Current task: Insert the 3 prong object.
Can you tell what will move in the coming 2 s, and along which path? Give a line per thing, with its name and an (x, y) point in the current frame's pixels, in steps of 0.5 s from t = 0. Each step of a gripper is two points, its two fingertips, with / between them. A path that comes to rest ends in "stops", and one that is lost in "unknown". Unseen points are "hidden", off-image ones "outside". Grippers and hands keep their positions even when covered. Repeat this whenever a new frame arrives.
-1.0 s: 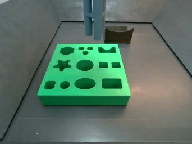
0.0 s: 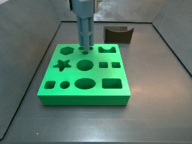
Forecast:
blue three-prong peg: (85, 20) (83, 25) (82, 25) (83, 25) (84, 25)
robot gripper: (71, 11)/(96, 13) (68, 16)/(93, 19) (68, 16)/(93, 19) (70, 16)/(94, 19) (71, 16)/(95, 20)

